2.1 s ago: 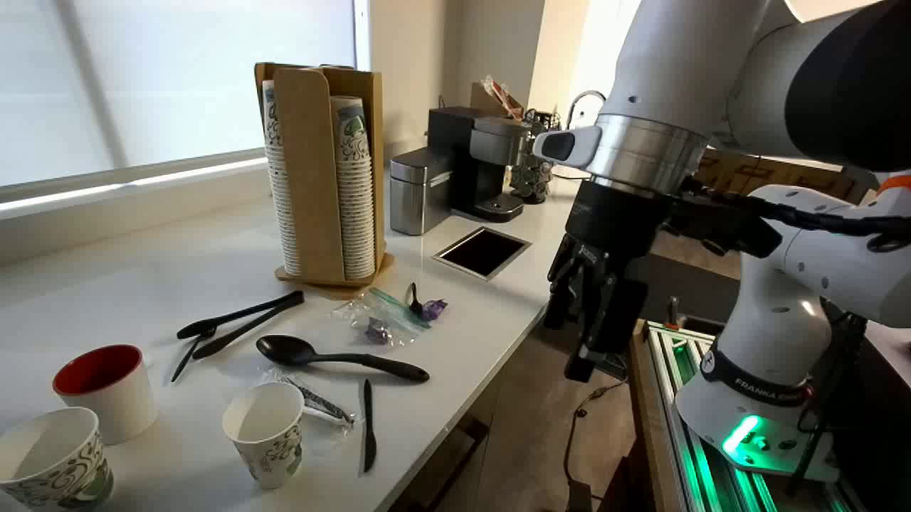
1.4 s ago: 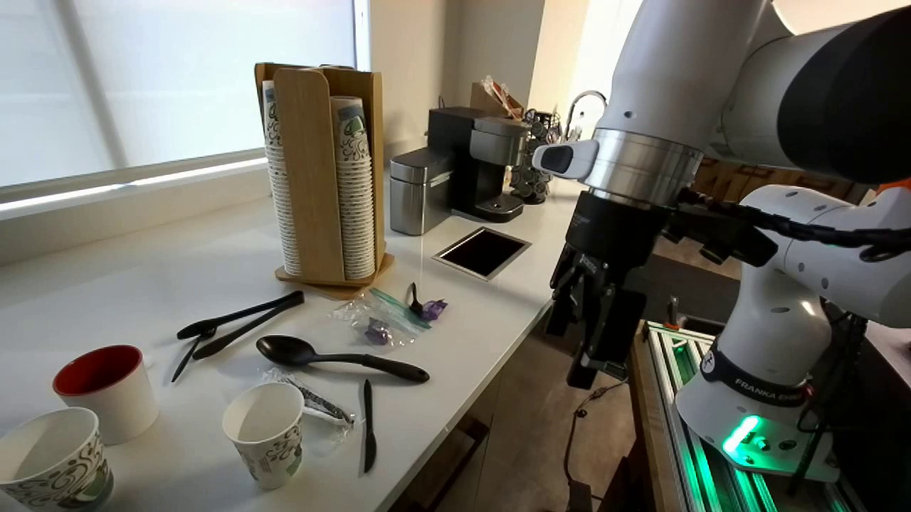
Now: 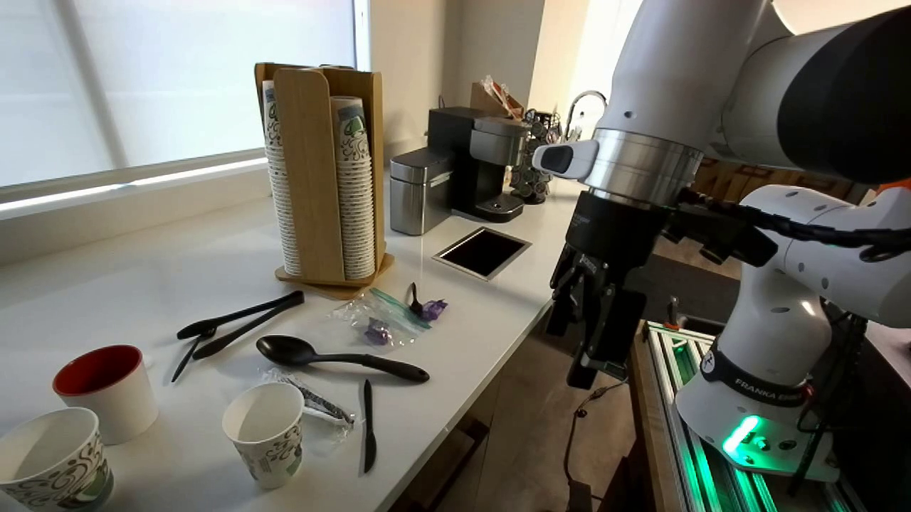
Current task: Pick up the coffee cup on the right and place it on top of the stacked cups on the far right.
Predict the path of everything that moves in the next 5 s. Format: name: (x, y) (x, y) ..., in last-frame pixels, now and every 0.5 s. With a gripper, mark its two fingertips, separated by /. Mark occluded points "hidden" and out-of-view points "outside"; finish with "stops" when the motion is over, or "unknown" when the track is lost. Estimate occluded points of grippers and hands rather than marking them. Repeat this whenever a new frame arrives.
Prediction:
gripper: (553, 334)/(576, 382) (544, 323)/(564, 368) (481, 265)/(478, 292) (450, 269)/(440, 294) (435, 257)/(420, 282) (372, 301)/(343, 335) (359, 312)/(325, 349) (360, 331)/(324, 367) (336, 344)/(295, 381) (332, 344)/(290, 381) (321, 350)/(280, 387)

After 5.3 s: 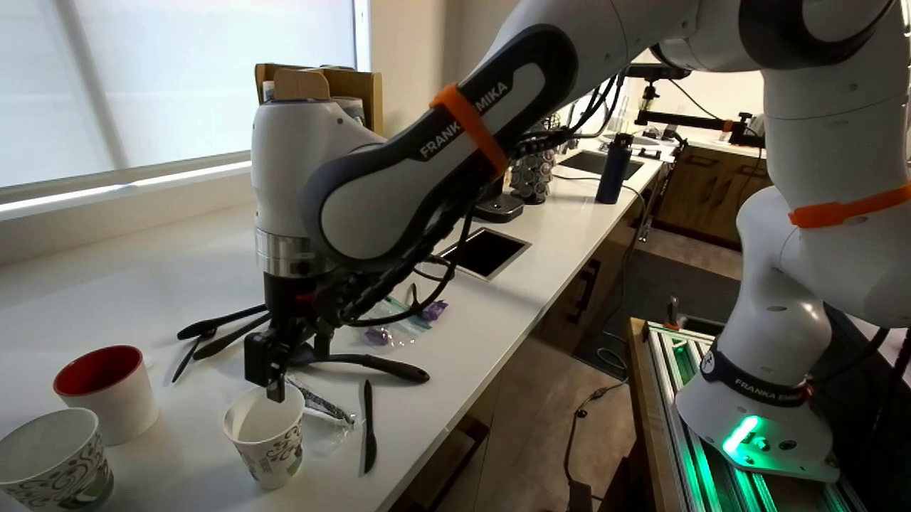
patterned paper coffee cup: (266, 434) (272, 431) (268, 422) (230, 279) (305, 201) (328, 164) (339, 115) (336, 63) (325, 34) (332, 11) (355, 18)
gripper: (320, 358)/(279, 395) (314, 383)/(296, 401) (294, 386)/(292, 388) (261, 250)/(259, 250) (336, 185)/(334, 185) (372, 145)/(370, 145) (366, 114)/(363, 113) (374, 47)/(371, 46) (356, 23)/(354, 21) outside outside

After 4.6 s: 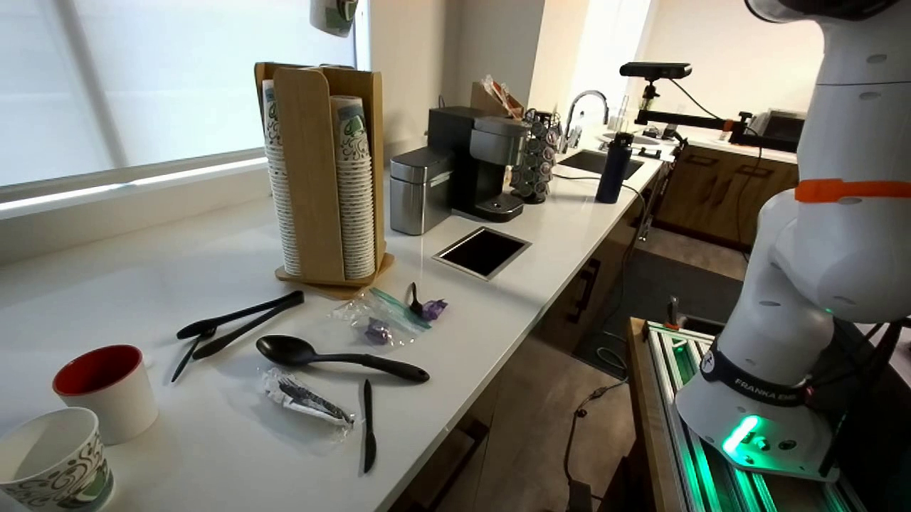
patterned paper coffee cup: (335, 6) (358, 20) (354, 27) (347, 39) (341, 45) (342, 50) (345, 56) stops
gripper: outside (384, 5)/(382, 4) (381, 10)/(378, 9) (375, 23)/(373, 22) (367, 32)/(365, 31) (366, 36)/(365, 35) (370, 43)/(368, 42) stops

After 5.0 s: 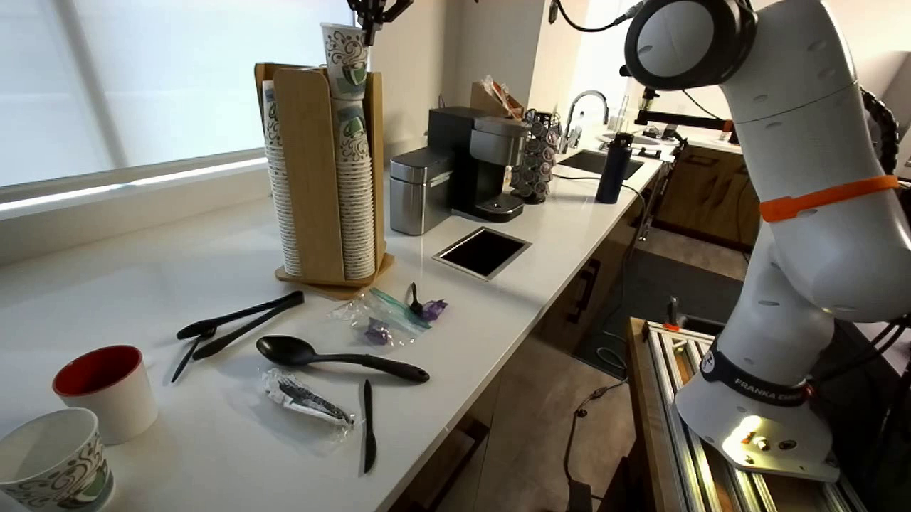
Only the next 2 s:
gripper: (370, 45)/(367, 44) (366, 47)/(364, 46) (378, 54)/(351, 44) (387, 43)/(341, 24) (385, 36)/(339, 16)

